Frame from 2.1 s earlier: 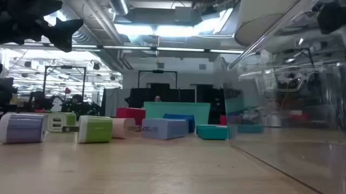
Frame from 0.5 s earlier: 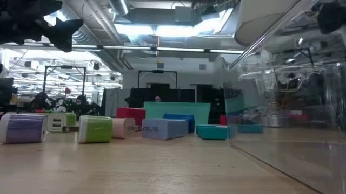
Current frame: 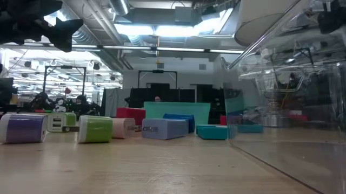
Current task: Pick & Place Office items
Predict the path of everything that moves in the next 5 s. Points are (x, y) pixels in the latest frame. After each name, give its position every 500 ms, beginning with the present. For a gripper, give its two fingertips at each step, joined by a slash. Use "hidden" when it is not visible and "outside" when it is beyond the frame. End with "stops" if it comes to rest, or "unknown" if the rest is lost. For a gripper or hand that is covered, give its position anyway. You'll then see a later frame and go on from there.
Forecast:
robot's left gripper: (83, 23)/(64, 6) (92, 32)/(82, 22) (85, 15)/outside (82, 14)/outside (82, 7)/outside (82, 7)/outside (82, 7)/outside (86, 13)/outside (90, 30)/(89, 11) stops
robot's right gripper: (263, 43)/(263, 57) (266, 32)/(264, 47) outside/(252, 5) outside outside outside outside outside (225, 6)/(226, 20) (226, 2)/(226, 17) outside/(226, 13)

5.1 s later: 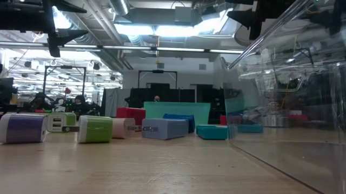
robot's left gripper: (90, 31)/(89, 13) (90, 31)/(89, 13) (90, 31)/(89, 13) (90, 31)/(89, 13) (90, 31)/(89, 13) (90, 31)/(89, 13) (87, 34)/(87, 16) (85, 37)/(86, 19) (84, 37)/(85, 20) (94, 23)/(95, 5) (93, 33)/(96, 30)
robot's right gripper: outside/(226, 13) (226, 0)/(226, 12) (225, 2)/(226, 13) (225, 4)/(226, 15) (225, 5)/(226, 16) (225, 5)/(226, 16) (226, 5)/(227, 19) (226, 6)/(227, 21) (226, 7)/(226, 21) outside/(224, 16) (200, 12)/(204, 25)

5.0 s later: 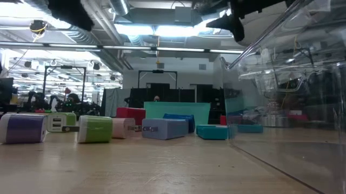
red charger: (131, 117) (131, 117) (131, 117) (131, 117) (131, 117) (131, 117) (130, 117) (136, 106) (149, 77) (161, 56) (165, 82)
robot's left gripper: (93, 33)/(96, 30) (106, 63)/(106, 55) (128, 78)/(142, 67) (137, 91)/(154, 84) (129, 101)/(146, 99) (127, 119)/(142, 119) (124, 130)/(136, 132) (133, 121)/(140, 121) (159, 72)/(164, 69) (174, 59)/(177, 56) (169, 86)/(172, 83)
robot's right gripper: (200, 12)/(204, 25) (197, 9)/(201, 22) (197, 6)/(200, 20) (197, 7)/(199, 20) (198, 8)/(199, 21) (198, 8)/(199, 21) (198, 7)/(199, 20) (198, 6)/(199, 20) outside/(197, 0) outside/(197, 1) outside/(198, 4)

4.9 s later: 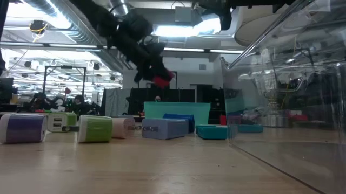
red charger: (163, 79) (176, 93) hidden hidden hidden hidden hidden hidden hidden hidden hidden
pink charger: (122, 128) (122, 128) (122, 128) (122, 128) (122, 128) (122, 128) (122, 128) (122, 128) (123, 128) (161, 128) (173, 128)
light blue charger: (165, 129) (165, 129) (165, 129) (165, 129) (165, 129) (165, 129) (165, 129) (165, 129) (165, 129) (200, 130) (211, 130)
teal charger: (213, 132) (213, 132) (213, 132) (213, 132) (213, 132) (213, 132) (213, 132) (213, 132) (213, 132) (241, 132) (251, 133)
robot's left gripper: (168, 84)/(171, 80) (182, 100)/(185, 96) (178, 97)/(186, 86) (130, 77)/(129, 78) (125, 72)/(127, 62) (126, 77)/(124, 58) (123, 106)/(117, 102) (121, 110)/(110, 108) (115, 136)/(105, 141) (131, 131)/(131, 131) (157, 103)/(158, 101)

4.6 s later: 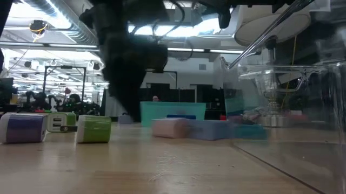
pink charger: (170, 128) (173, 128) (176, 128) (179, 129) (172, 129) (165, 123) (176, 83) (179, 55) (162, 59) (155, 72) (162, 95)
light blue charger: (209, 130) (212, 130) (215, 130) stops
teal charger: (248, 133) (252, 133) (257, 133) (261, 133) stops
robot's left gripper: (141, 120)/(141, 120) (158, 100)/(158, 96) (183, 98)/(175, 91) (194, 120)/(180, 118) (182, 139)/(168, 142) (174, 137)/(172, 133) (204, 76)/(209, 64) (181, 55)/(186, 45) (166, 64)/(170, 59) (158, 73)/(161, 68) (169, 97)/(172, 92)
robot's right gripper: outside outside outside outside outside outside outside outside outside (255, 5)/(254, 19) (255, 7)/(254, 21)

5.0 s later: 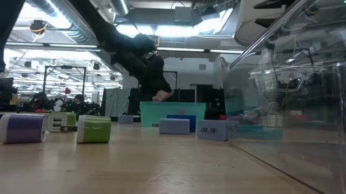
lavender charger: (174, 126) (174, 126) (174, 126) (174, 126) (174, 126) (174, 126) (174, 126) (175, 125) (177, 123) (180, 121) (182, 120)
robot's left gripper: (169, 97)/(172, 92) (167, 101)/(173, 92) (149, 86)/(151, 85) (142, 60)/(138, 49) (165, 80)/(167, 65) (170, 110)/(175, 101) (168, 111)/(171, 109) (173, 111)/(177, 107) (171, 126)/(174, 124) (172, 127)/(178, 125) (176, 130)/(180, 126)
robot's right gripper: (255, 7)/(254, 21) (255, 7)/(254, 21) (256, 3)/(254, 18) (256, 3)/(254, 17) outside/(254, 15) outside/(254, 8) outside/(254, 7) outside/(254, 7) outside/(254, 9) outside/(254, 10) outside/(253, 12)

